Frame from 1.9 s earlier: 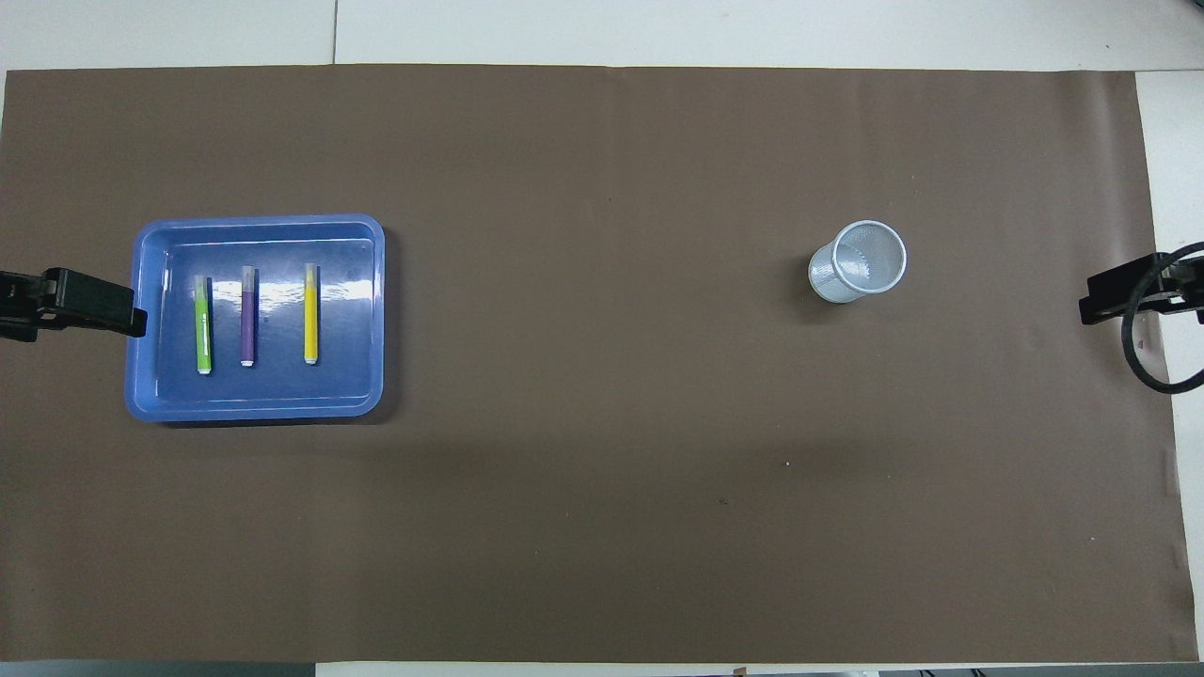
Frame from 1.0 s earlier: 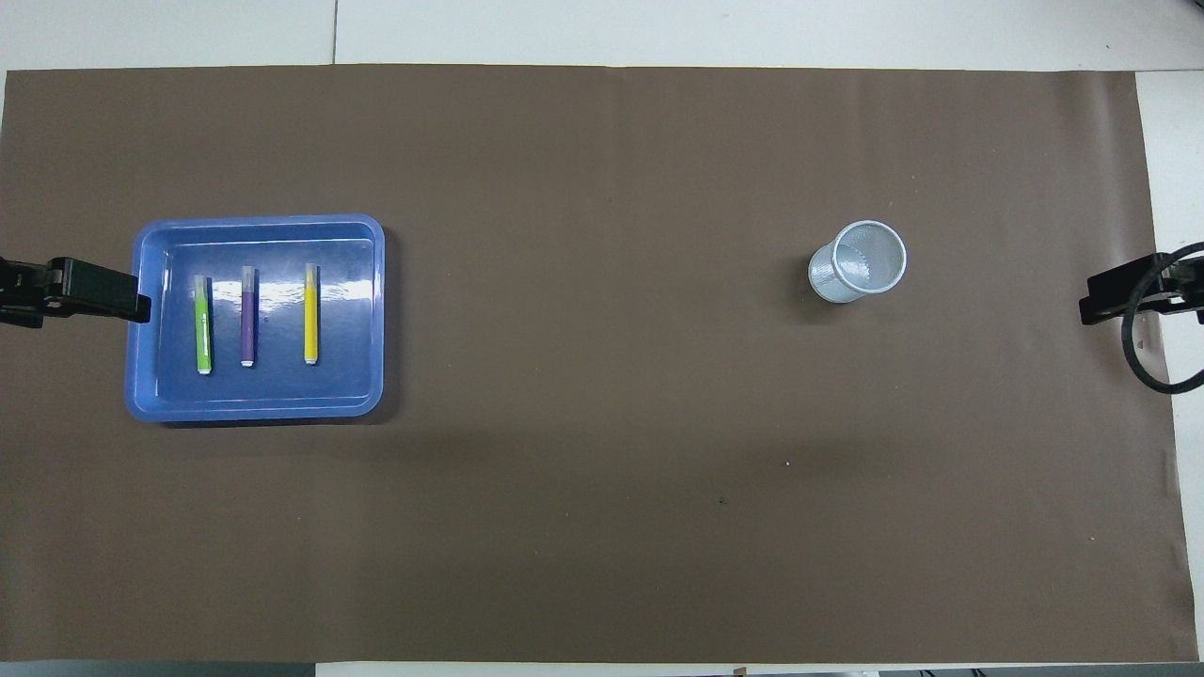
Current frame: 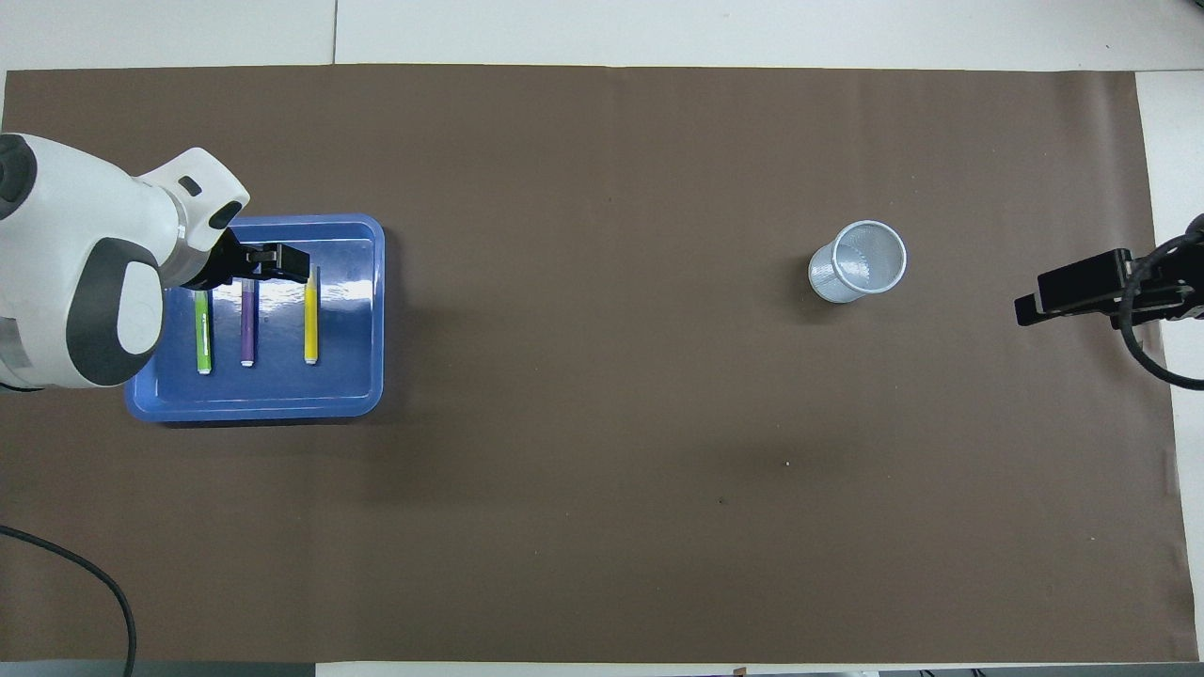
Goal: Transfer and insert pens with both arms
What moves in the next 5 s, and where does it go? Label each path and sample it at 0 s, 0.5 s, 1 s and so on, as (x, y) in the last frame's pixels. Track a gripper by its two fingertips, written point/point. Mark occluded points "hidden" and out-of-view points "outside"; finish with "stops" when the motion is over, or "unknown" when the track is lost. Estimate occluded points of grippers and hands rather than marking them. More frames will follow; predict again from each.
yellow pen: (310, 314) (310, 314) (310, 313) (309, 309) (315, 294) (419, 282) (544, 287) (619, 309) (675, 329) (687, 335) (687, 331)
robot's left gripper: (300, 272)/(230, 274) (331, 304)/(273, 305) (323, 313)/(295, 313) (312, 307)/(300, 308) (303, 291)/(291, 296) (425, 270)/(417, 281) (547, 277)/(542, 292) (638, 300)/(635, 316) (667, 314)/(664, 330) stops
robot's right gripper: (1110, 317)/(1022, 313) (1064, 337)/(983, 333) (1035, 338)/(962, 330) (999, 361)/(935, 350) (959, 370)/(906, 350) (890, 353)/(858, 316) (784, 354)/(751, 316) (736, 346)/(709, 316) (710, 342)/(682, 313) (708, 341)/(683, 315) (711, 334)/(700, 321)

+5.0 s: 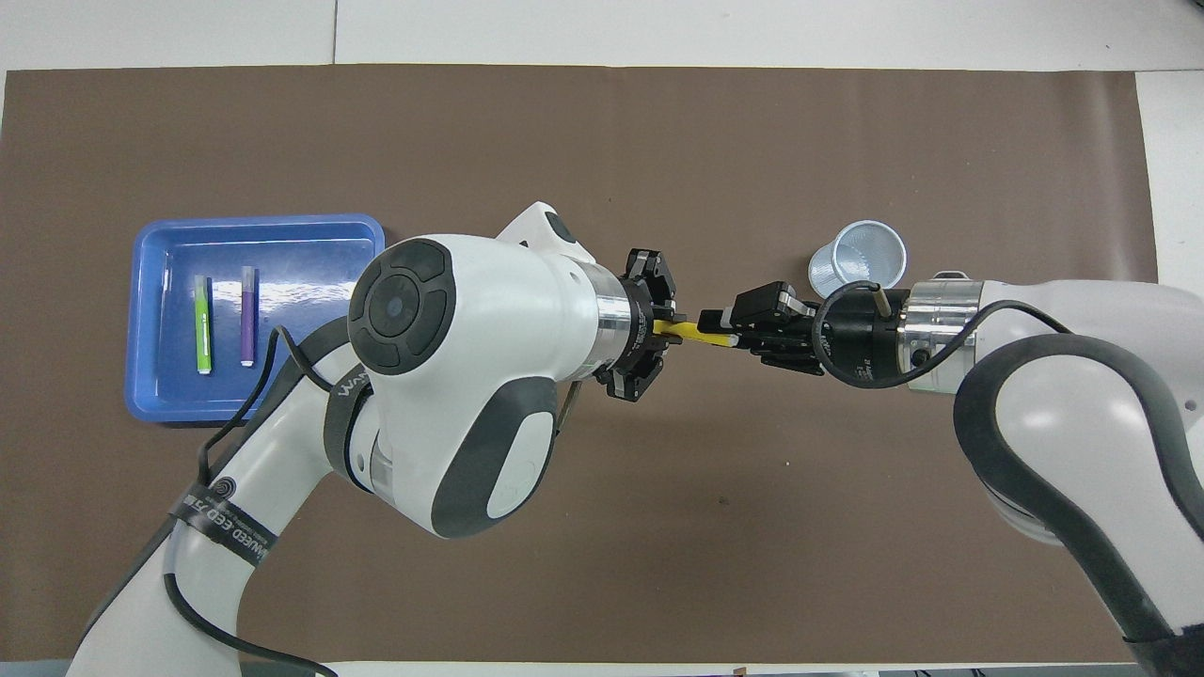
yellow pen: (687, 331) (687, 331) (685, 331) (744, 326) (860, 253) (868, 237) (862, 253) (858, 267) (860, 273) (858, 271) (850, 258)
purple pen: (248, 316) (248, 316) (248, 316) (248, 316) hidden (248, 316) (248, 316) (248, 316) (248, 323) (242, 316) (321, 309)
robot's left gripper: (675, 317)/(672, 333) (675, 316)/(672, 332) (677, 307)/(671, 344) (658, 285)/(626, 365) (512, 285)/(453, 330) (355, 290)/(286, 298) (275, 298)/(209, 294) (275, 310)/(218, 307) (255, 314)/(243, 314) (246, 309)/(234, 311) (325, 296)/(314, 303)
robot's right gripper: (712, 335)/(699, 320) (710, 332)/(702, 324) (707, 333)/(699, 324) (775, 325)/(763, 321) (897, 237)/(880, 241) (911, 208)/(895, 216) (893, 238)/(878, 245) (895, 250)/(881, 258) (891, 253)/(877, 261) (905, 244)/(861, 270) (903, 219)/(849, 244)

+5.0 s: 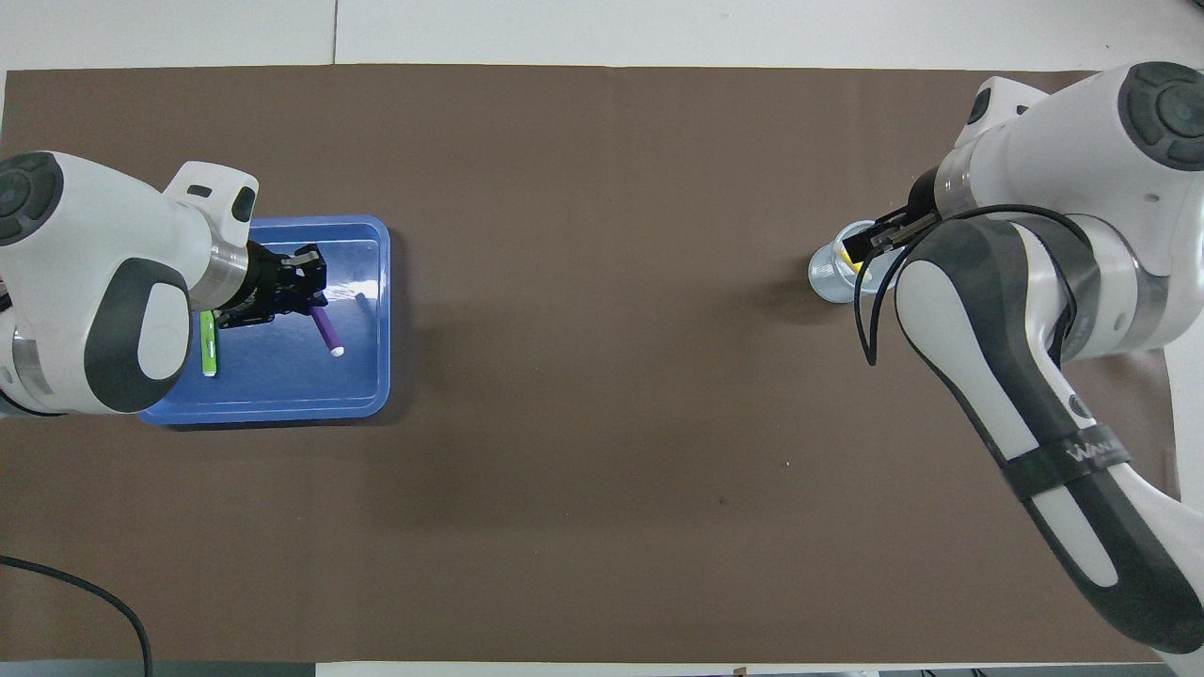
purple pen: (316, 310) (435, 290) (549, 271) (625, 256) (635, 243) (647, 247) (649, 247) (666, 243) (729, 230) (840, 212) (879, 217)
robot's left gripper: (320, 296)/(309, 303) (435, 281)/(427, 292) (550, 256)/(546, 270) (613, 245)/(612, 260) (618, 230)/(618, 245) (632, 233)/(633, 249) (635, 234)/(635, 249) (634, 230)/(632, 260) (589, 231)/(552, 298) (467, 246)/(413, 289) (328, 266)/(262, 280)
robot's right gripper: (905, 220)/(852, 245) (817, 233)/(770, 231) (729, 239)/(695, 210) (693, 262)/(661, 232) (691, 265)/(663, 238) (682, 261)/(656, 237) (669, 252)/(660, 244) (669, 252)/(660, 244) (764, 226)/(751, 222) (872, 199)/(856, 205) (900, 208)/(885, 216)

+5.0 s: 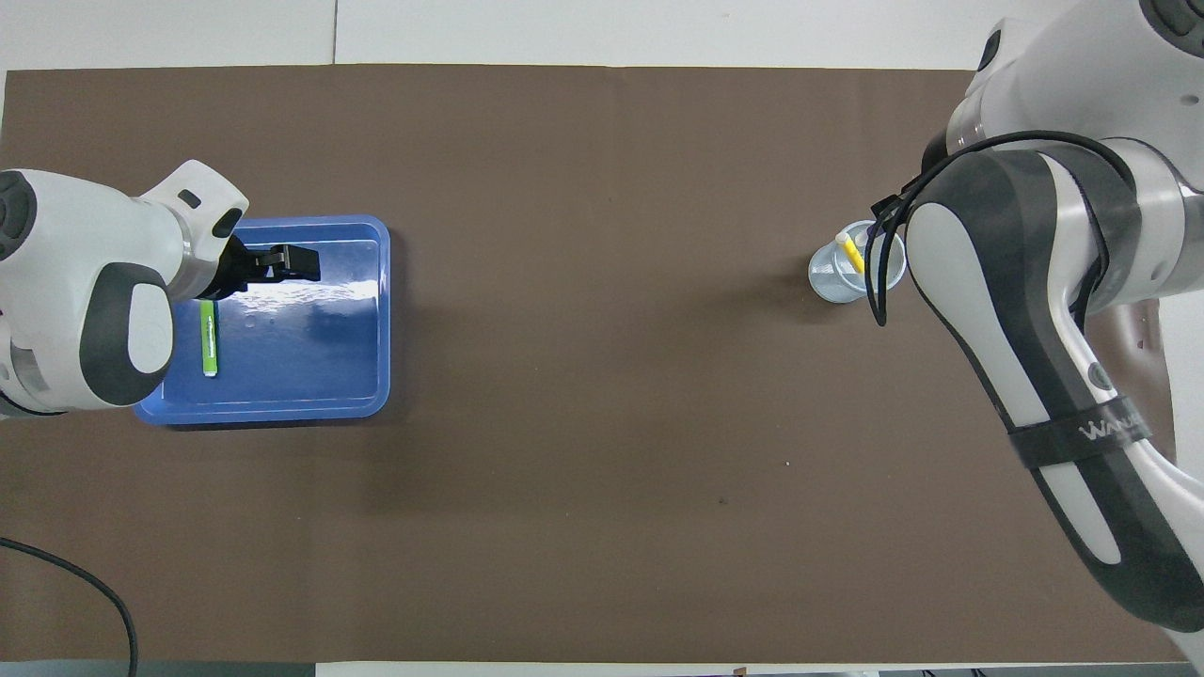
purple pen: (882, 218) (876, 253) (864, 267) (864, 269) (864, 271) (864, 271) hidden hidden hidden hidden hidden
green pen: (209, 327) (209, 327) (211, 326) (221, 320) (262, 310) (395, 283) (515, 253) (584, 246) (617, 259) stops
robot's left gripper: (314, 269)/(248, 280) (232, 296)/(167, 298) (244, 319)/(189, 321) (216, 321)/(205, 322) (254, 297)/(242, 302) (404, 274)/(395, 285) (516, 242)/(514, 256) (578, 230)/(578, 245) (609, 247)/(609, 262) stops
robot's right gripper: (904, 211)/(889, 218) (904, 238)/(891, 246) (911, 242)/(876, 263) (877, 227)/(814, 250) (803, 240)/(752, 217) (725, 243)/(683, 196) (673, 256)/(632, 207) (656, 274)/(620, 230) (651, 271)/(624, 236) (648, 266)/(636, 249) (649, 265)/(641, 254)

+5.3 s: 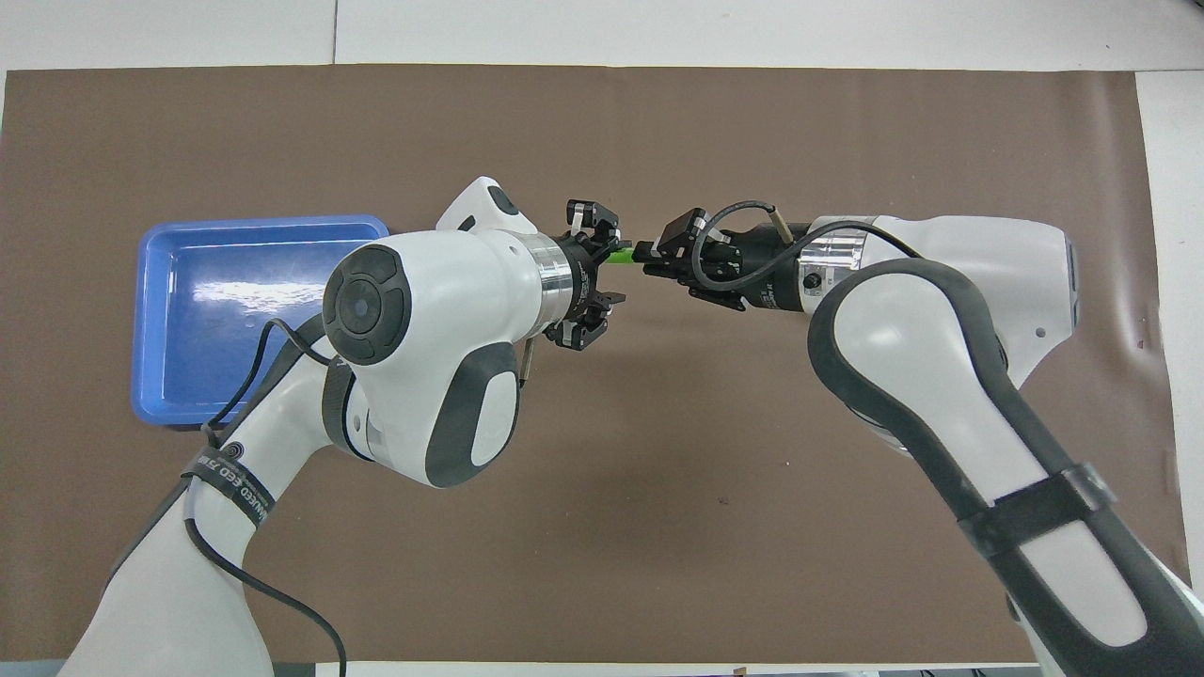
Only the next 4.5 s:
green pen: (619, 256) (783, 241) (860, 256) (870, 262) stops
robot's left gripper: (621, 243)/(615, 292) (561, 231)/(532, 301) (444, 259)/(386, 299) (305, 276)/(234, 296) (175, 294)/(87, 304) (117, 301)/(16, 310) (136, 309)/(38, 314) (122, 310)/(21, 314) stops
robot's right gripper: (648, 263)/(640, 253) (839, 229)/(825, 226) (915, 235)/(900, 241) (908, 237)/(893, 244) (946, 230)/(889, 254) (1093, 228)/(1005, 260) (1159, 275)/(1060, 301) outside/(1108, 319) outside/(1106, 319) (1199, 294)/(1091, 316)

